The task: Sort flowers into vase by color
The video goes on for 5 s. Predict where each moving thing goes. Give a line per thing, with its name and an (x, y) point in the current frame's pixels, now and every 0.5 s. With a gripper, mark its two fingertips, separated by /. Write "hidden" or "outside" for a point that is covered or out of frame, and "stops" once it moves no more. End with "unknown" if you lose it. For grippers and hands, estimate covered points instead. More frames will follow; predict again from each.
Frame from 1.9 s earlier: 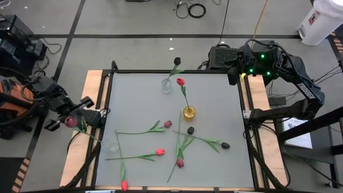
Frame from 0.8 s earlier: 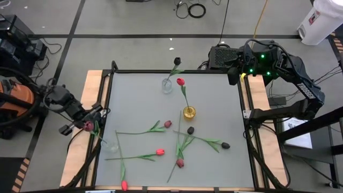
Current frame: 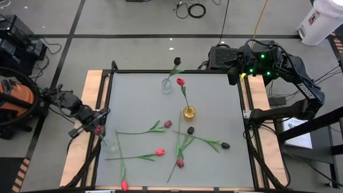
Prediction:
robot's left gripper: (102, 137)/(102, 138) (104, 138)/(102, 139) (103, 139)/(101, 141) (102, 140)/(100, 141) (104, 139)/(98, 143) (100, 135)/(93, 139) (94, 132)/(88, 136) (96, 131)/(90, 135) (98, 125)/(94, 130) (96, 107)/(93, 113) (95, 99)/(92, 106)

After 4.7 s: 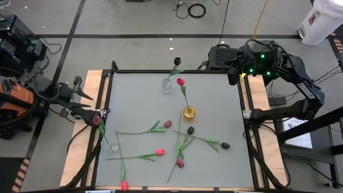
robot's left gripper: (94, 101)/(91, 107) (101, 102)/(98, 109) (116, 110)/(114, 117) (130, 109)/(130, 115) (145, 111)/(144, 117) (152, 105)/(152, 111) (151, 107)/(151, 112) (152, 118)/(152, 122) (154, 121)/(155, 126) (155, 127)/(155, 132) (156, 127)/(156, 132)

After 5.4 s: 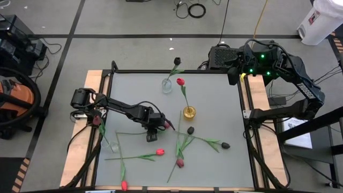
dark pink tulip: (153, 129) (152, 128) (151, 127) (151, 127) (151, 127) (151, 126) (151, 122) (146, 110) (141, 99) (131, 91) (121, 84)
robot's left gripper: (155, 128)/(156, 132) (155, 127)/(156, 132) (154, 124)/(155, 129) (154, 125)/(155, 130) (154, 127)/(154, 128) (153, 128)/(153, 128) (157, 123)/(157, 123) (162, 111)/(162, 111) (154, 100)/(154, 100) (135, 92)/(135, 92) (126, 87)/(126, 87)

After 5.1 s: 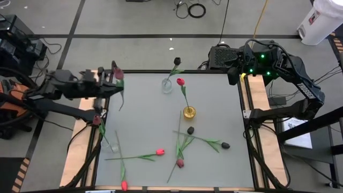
dark pink tulip: (120, 84) (104, 98) (84, 110) (75, 115) (78, 121) (82, 124) (87, 127) (93, 129) (98, 132) (101, 133) (103, 135)
robot's left gripper: (124, 88)/(124, 88) (107, 103)/(106, 103) (84, 116)/(84, 116) (75, 121)/(75, 121) (79, 127)/(79, 127) (80, 130)/(80, 130) (87, 132)/(87, 132) (94, 136)/(94, 136) (97, 137)/(97, 137) (99, 136)/(96, 137) (103, 136)/(99, 138)

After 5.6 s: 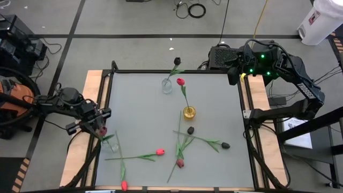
dark pink tulip: (106, 137) (106, 138) (106, 138) (105, 138) (104, 138) (105, 138) (112, 141) (117, 144) stops
robot's left gripper: (103, 136)/(98, 138) (103, 138)/(99, 140) (102, 135)/(97, 138) (101, 135)/(97, 138) (102, 136)/(98, 138) (102, 136)/(97, 139) (105, 135)/(97, 139) (104, 135)/(98, 138) (100, 135)/(92, 138) (97, 137)/(88, 140) (97, 138)/(88, 140)

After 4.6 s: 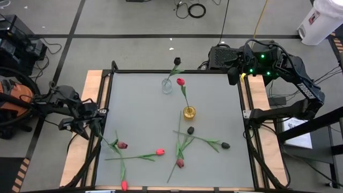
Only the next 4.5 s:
robot's left gripper: (97, 137)/(88, 140) (96, 138)/(88, 140) (92, 136)/(82, 137) (105, 128)/(95, 130) (115, 120)/(105, 123) (105, 104)/(96, 112) (106, 101)/(99, 107) (103, 106)/(95, 112) (95, 107)/(84, 114) (92, 115)/(79, 122)

